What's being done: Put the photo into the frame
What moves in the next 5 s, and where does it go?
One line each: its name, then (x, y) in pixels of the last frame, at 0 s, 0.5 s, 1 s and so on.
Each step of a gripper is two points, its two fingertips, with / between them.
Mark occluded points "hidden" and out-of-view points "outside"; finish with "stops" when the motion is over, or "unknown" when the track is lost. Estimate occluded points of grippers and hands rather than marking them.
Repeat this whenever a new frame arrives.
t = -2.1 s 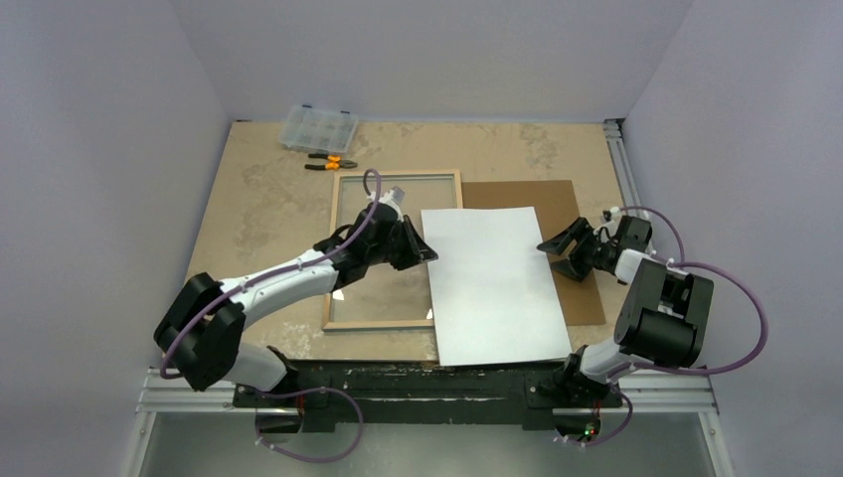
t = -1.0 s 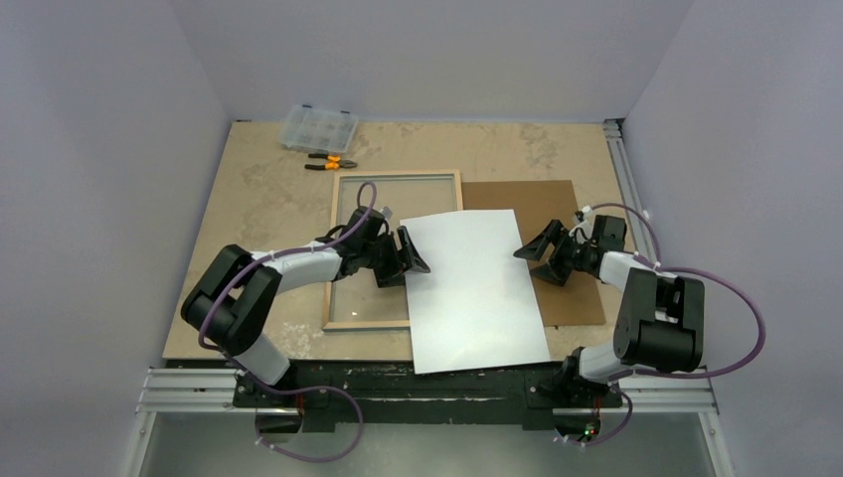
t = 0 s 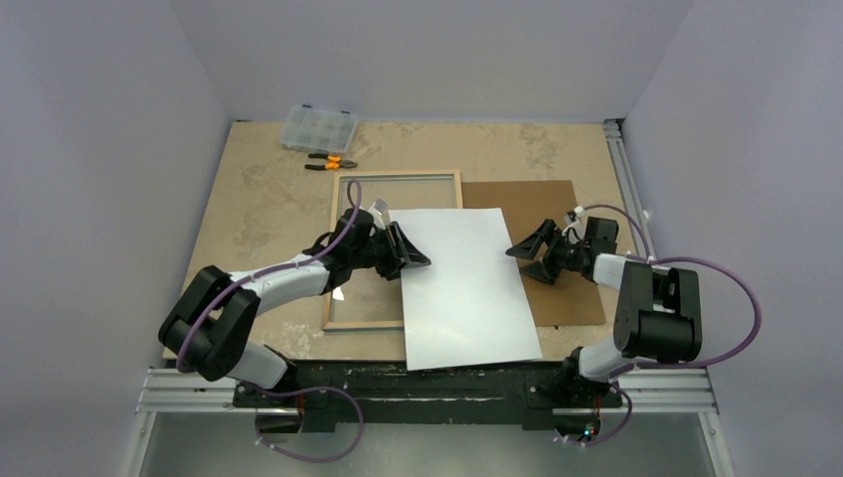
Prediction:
white photo sheet: (461, 286) (446, 274) (399, 248) (391, 242) (396, 236) (404, 239) (403, 241) (400, 244) (394, 248) (381, 248) (371, 250)
wooden picture frame: (396, 248) (396, 248) (396, 248) (396, 248) (396, 248) (396, 248) (396, 248) (396, 248) (393, 248) (380, 248) (370, 252)
robot's left gripper: (419, 268)/(428, 261) (406, 256)/(407, 255) (358, 224)/(359, 224) (356, 219)/(357, 219) (361, 207)/(362, 207) (369, 215)/(369, 214) (364, 221)/(370, 217) (336, 219)/(367, 208) (325, 219)/(358, 209) (340, 251)/(366, 241) (342, 250)/(367, 241)
robot's right gripper: (507, 253)/(520, 269) (507, 255)/(522, 273) (509, 259)/(526, 276) (509, 259)/(526, 276) (507, 260)/(524, 277) (506, 260)/(523, 277) (504, 261)/(521, 277) (500, 261)/(521, 277) (466, 265)/(487, 274) (446, 269)/(452, 268) (434, 269)/(442, 267)

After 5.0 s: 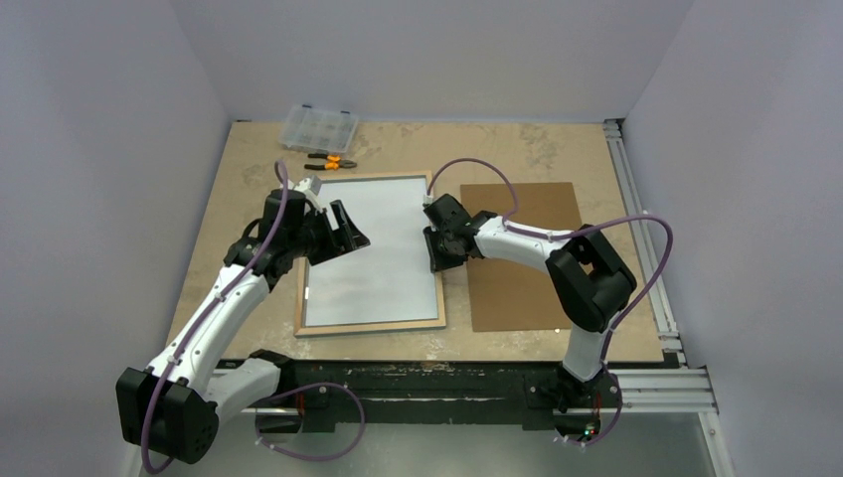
brown backing board: (527, 256) (536, 253) (545, 250) (549, 248) stops
robot's left gripper: (342, 250)/(367, 241) (339, 253)/(370, 241) (371, 263)/(400, 251) (428, 267)/(461, 261) (438, 271)/(473, 267) (434, 272)/(470, 268) (431, 271)/(467, 268) (434, 268)/(469, 265) (445, 267)/(479, 264) (448, 273)/(482, 270) (450, 274)/(483, 271)
robot's right gripper: (435, 269)/(441, 267) (426, 282)/(458, 274) (453, 268)/(482, 273) (501, 250)/(528, 263) (534, 236)/(569, 250) (513, 259)/(547, 269) (452, 250)/(481, 256) (449, 253)/(479, 261) (544, 224)/(577, 245) (592, 263)/(619, 292) (600, 276)/(626, 307)

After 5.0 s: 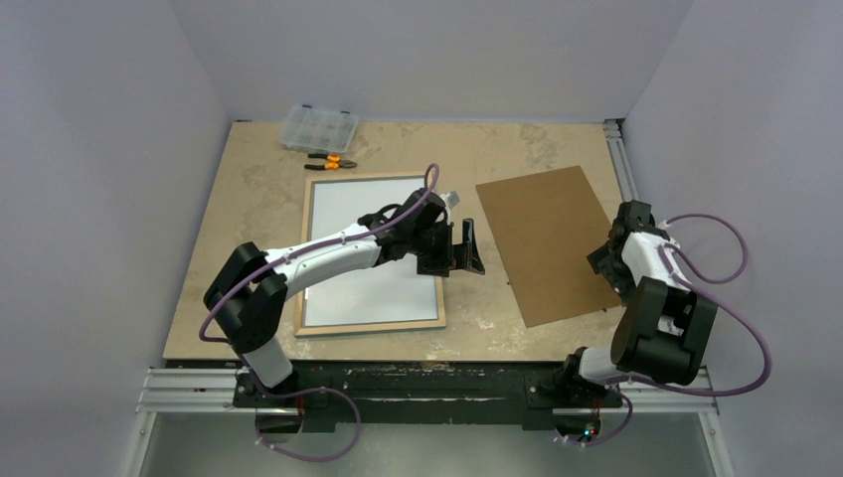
brown backing board: (552, 245) (552, 245) (523, 203) (518, 196) (518, 196) (517, 196) (516, 196) (509, 203) (480, 204) (453, 237) (453, 237)
robot's left gripper: (450, 274)/(483, 271) (451, 274)/(485, 271) (451, 274)/(484, 271) (443, 268)/(477, 263) (449, 250)/(482, 241) (456, 240)/(489, 232) (465, 240)/(497, 230) (455, 241)/(486, 233) (428, 241)/(461, 234) (375, 271)/(413, 263) (374, 269)/(408, 263)
robot's right gripper: (601, 274)/(627, 305) (580, 278)/(602, 310) (522, 242)/(544, 267) (506, 244)/(534, 263) (579, 233)/(605, 261) (578, 222)/(601, 250) (564, 214)/(585, 239) (551, 228)/(573, 250) (511, 244)/(536, 260) (494, 273)/(521, 289) (509, 251)/(535, 269)

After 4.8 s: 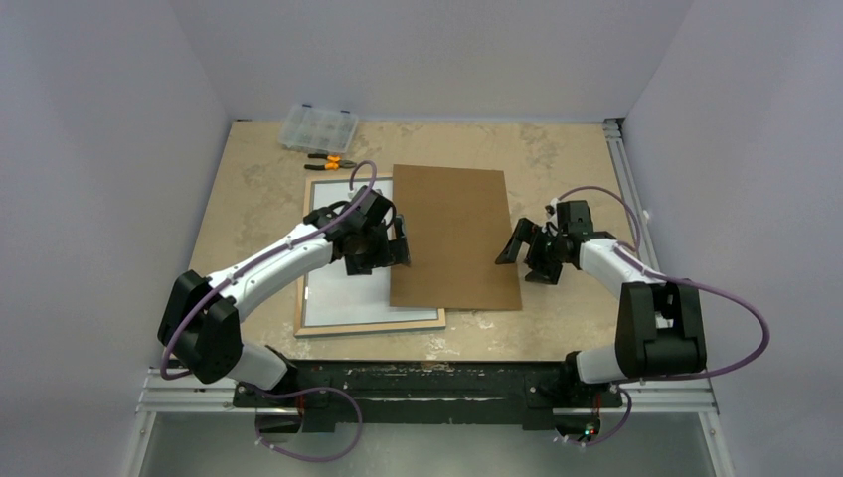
brown backing board: (453, 237) (453, 237) (448, 235) (442, 234) (437, 229) (435, 225) (454, 202) (487, 202) (492, 210) (479, 216) (463, 217)
robot's left gripper: (372, 271)/(408, 263) (376, 269)/(408, 261) (378, 262)/(400, 257) (365, 265)/(390, 260) (361, 269)/(385, 265) (363, 267)/(385, 263) (362, 250)/(392, 243) (362, 246)/(393, 238) (363, 248)/(394, 240) (363, 248)/(394, 240) (368, 249)/(401, 240)
robot's right gripper: (498, 260)/(526, 277) (508, 243)/(530, 262) (502, 237)/(521, 257) (471, 240)/(491, 255) (468, 239)/(479, 254) (473, 233)/(475, 236) (486, 203)/(487, 204) (526, 179)/(527, 180) (527, 194)/(528, 195) (498, 205)/(500, 205) (455, 200)/(482, 202)

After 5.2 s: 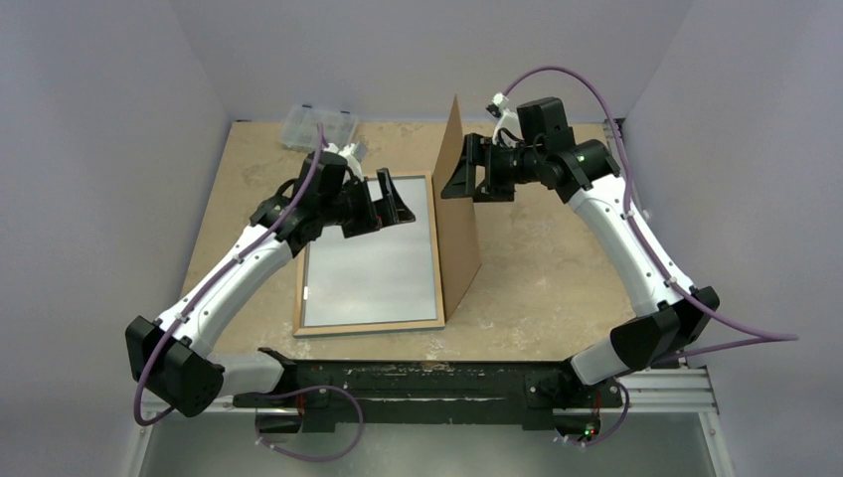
brown backing board: (457, 217) (441, 216) (417, 223) (418, 228) (413, 219) (415, 200) (418, 201) (422, 201) (426, 202) (437, 205) (445, 218)
robot's left gripper: (380, 226)/(413, 217) (398, 197)/(422, 180) (393, 207)/(415, 191) (387, 218)/(388, 217) (371, 210)/(372, 209) (366, 195)/(367, 195) (368, 193)/(369, 192) (365, 193)/(365, 192) (358, 207)/(367, 192) (306, 243)/(337, 224) (291, 283)/(321, 268)
robot's right gripper: (443, 194)/(469, 197) (421, 205)/(442, 210) (408, 212)/(429, 215) (459, 212)/(482, 223) (488, 218)/(509, 233) (483, 207)/(491, 220) (489, 186)/(486, 194) (487, 187)/(484, 190) (480, 195)/(480, 195) (483, 196)/(483, 197) (486, 206)/(486, 207)

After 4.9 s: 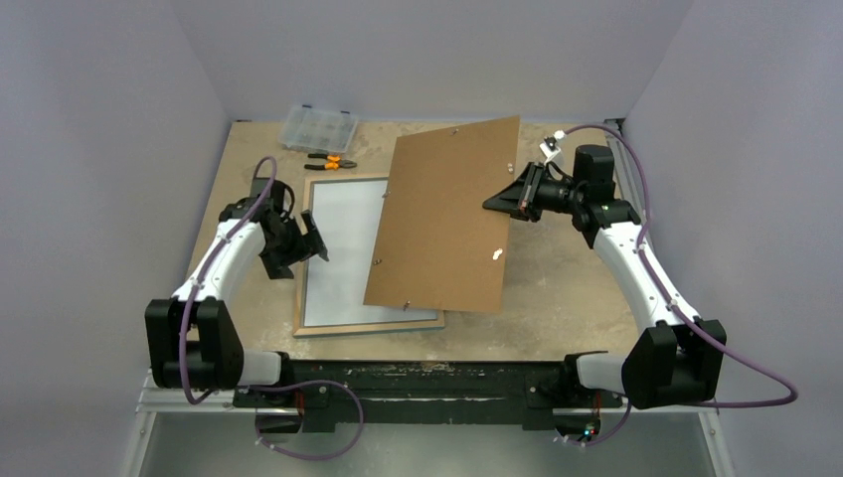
white photo sheet: (371, 250) (376, 249) (389, 245) (407, 248) (439, 257) stops
wooden picture frame: (370, 252) (376, 249) (389, 245) (407, 248) (439, 257) stops
brown backing board: (445, 217) (445, 221) (446, 221) (450, 222) (455, 230) (448, 238) (443, 245) (435, 252) (428, 260) (422, 258) (417, 258)
robot's left gripper: (294, 275)/(326, 259) (302, 282)/(315, 277) (318, 280)/(323, 279) (339, 282)/(344, 281) (371, 283)/(376, 283) (361, 262)/(390, 255) (350, 251)/(370, 243) (326, 246)/(348, 238) (333, 247)/(355, 240) (347, 249)/(368, 242) (310, 243)/(331, 235)
robot's right gripper: (485, 203)/(486, 204) (485, 207)/(486, 208) (485, 206)/(486, 207) (489, 207)/(490, 207) (498, 211)/(499, 212) (496, 217)/(497, 218) (473, 231)/(473, 232) (466, 236)/(466, 237) (465, 238)/(466, 239) stops

